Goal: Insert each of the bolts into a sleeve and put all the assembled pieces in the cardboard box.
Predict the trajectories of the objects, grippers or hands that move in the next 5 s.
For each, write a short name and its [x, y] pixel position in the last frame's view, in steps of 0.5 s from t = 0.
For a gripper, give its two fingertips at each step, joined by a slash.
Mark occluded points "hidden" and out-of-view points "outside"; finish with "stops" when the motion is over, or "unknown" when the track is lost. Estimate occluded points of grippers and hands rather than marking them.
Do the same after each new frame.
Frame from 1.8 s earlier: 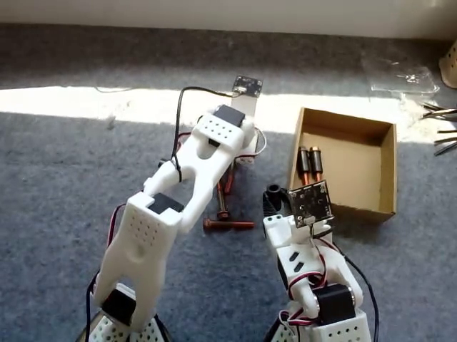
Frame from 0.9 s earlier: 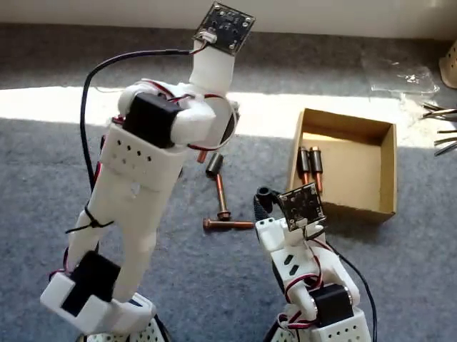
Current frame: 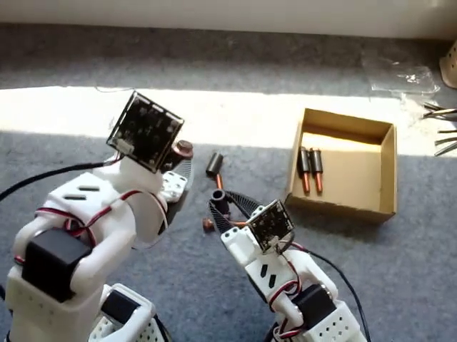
copper-colored bolt: [181, 157] [171, 155] [176, 134] [200, 133] [214, 139] [208, 150] [211, 159] [214, 162] [209, 161] [214, 163] [216, 175]
black cylindrical sleeve: [220, 200] [216, 190] stops
left gripper: [176, 150]/[189, 155] [164, 150]/[178, 153] [168, 130]/[183, 132] [192, 129]/[207, 132] [207, 135]/[222, 139] [201, 145]/[217, 150] [204, 155]/[219, 161] [207, 158]/[222, 163] [202, 156]/[217, 161] [208, 159]/[223, 164] [210, 172]/[225, 176]
right gripper: [211, 201]/[226, 192] [208, 191]/[224, 183] [208, 191]/[224, 183] [208, 191]/[224, 183] [208, 191]/[224, 183] [208, 191]/[224, 183] [208, 191]/[224, 183] [209, 192]/[225, 184] [207, 192]/[222, 184] [209, 192]/[225, 184] [210, 192]/[226, 185]

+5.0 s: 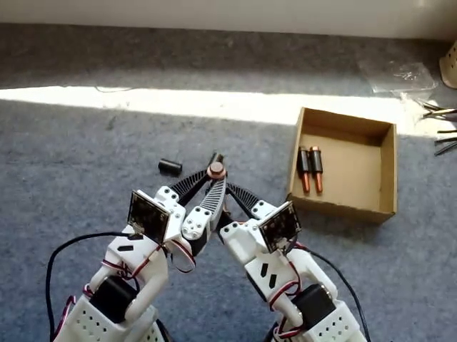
copper-colored bolt: [216, 175] [216, 179] [215, 184] [219, 187] [245, 185] [271, 182] [299, 168] [326, 153] [342, 144] hidden [332, 168]
black cylindrical sleeve: [218, 191] [217, 191] [216, 192] [221, 192] [246, 188] [271, 185] hidden hidden hidden hidden [331, 159]
left gripper: [210, 172]/[225, 176] [205, 166]/[227, 174] [201, 161]/[230, 173] [193, 156]/[225, 170] [174, 154]/[191, 161] [155, 152]/[158, 152] [142, 154]/[145, 154] [130, 156]/[133, 156] [122, 157]/[125, 157] stops
right gripper: [210, 192]/[226, 185] [209, 192]/[225, 185] [208, 192]/[224, 185] [213, 191]/[229, 184] [238, 186]/[254, 181] [264, 181]/[280, 178] [291, 166]/[307, 164] [318, 151]/[334, 151] [333, 146]/[348, 146] [329, 155]/[343, 155] [326, 157]/[341, 156]

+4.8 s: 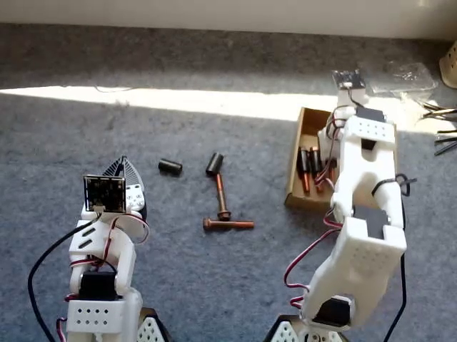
left gripper: [122, 157]/[125, 157] [122, 157]/[125, 157] [122, 157]/[125, 157] [120, 157]/[123, 157] [107, 158]/[110, 158] [90, 160]/[93, 160] [76, 163]/[79, 162] [67, 166]/[70, 165] stops
right gripper: [325, 160]/[338, 158] [328, 153]/[346, 152] [331, 147]/[353, 145] [297, 135]/[321, 131] [242, 145]/[262, 137] [202, 161]/[215, 149] [176, 173]/[182, 157] [173, 175]/[175, 158] [171, 176]/[173, 158] [168, 177]/[170, 160] [167, 177]/[169, 160]

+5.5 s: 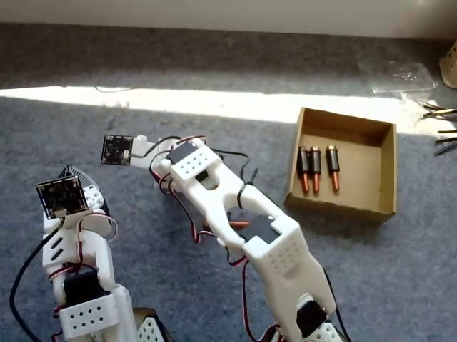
right gripper: [166, 177]/[169, 160] [167, 177]/[169, 159] [168, 176]/[170, 159] [169, 175]/[171, 158] [169, 174]/[171, 158] [169, 173]/[171, 157] [171, 174]/[173, 158] [171, 174]/[174, 159] [169, 175]/[172, 160] [169, 173]/[172, 160] [173, 164]/[178, 151]

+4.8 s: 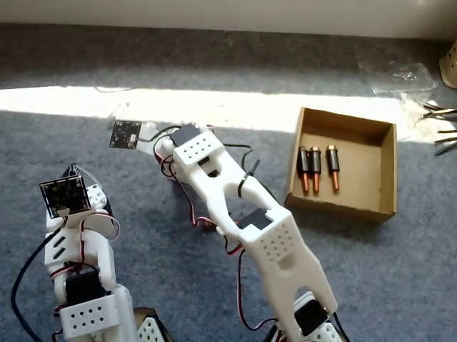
black cylindrical sleeve: hidden hidden [197, 142] [220, 171] [249, 194] [276, 189] [280, 188] [280, 189] stops
left gripper: [72, 165]/[75, 164] [72, 165]/[75, 164] [80, 164]/[83, 164] [103, 165]/[106, 164] [136, 172]/[139, 172] [168, 180]/[171, 180] [182, 177]/[185, 178] [197, 185]/[208, 191] [204, 195]/[222, 198] [210, 195]/[229, 196] [212, 198]/[230, 198]
right gripper: [169, 172]/[172, 159] [179, 153]/[186, 140] [193, 150]/[203, 137] [215, 178]/[227, 165] [242, 197]/[257, 188] [267, 191]/[283, 185] [272, 190]/[288, 185] [271, 190]/[289, 186] [271, 193]/[289, 190] stops

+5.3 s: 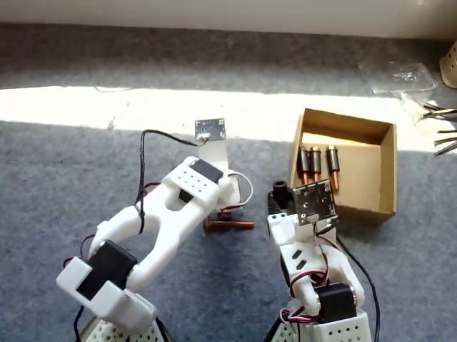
copper-colored bolt: [221, 197] [221, 197] [223, 198] [200, 185] [176, 178] [167, 177] stops
left gripper: [213, 201]/[231, 199] [216, 202]/[229, 201] [218, 200]/[227, 202] [195, 185]/[200, 191] [171, 175]/[173, 183] [162, 173]/[162, 181] [161, 165]/[162, 177] [158, 159]/[163, 174] [153, 159]/[174, 156] [157, 169]/[175, 164] [161, 177]/[176, 171]

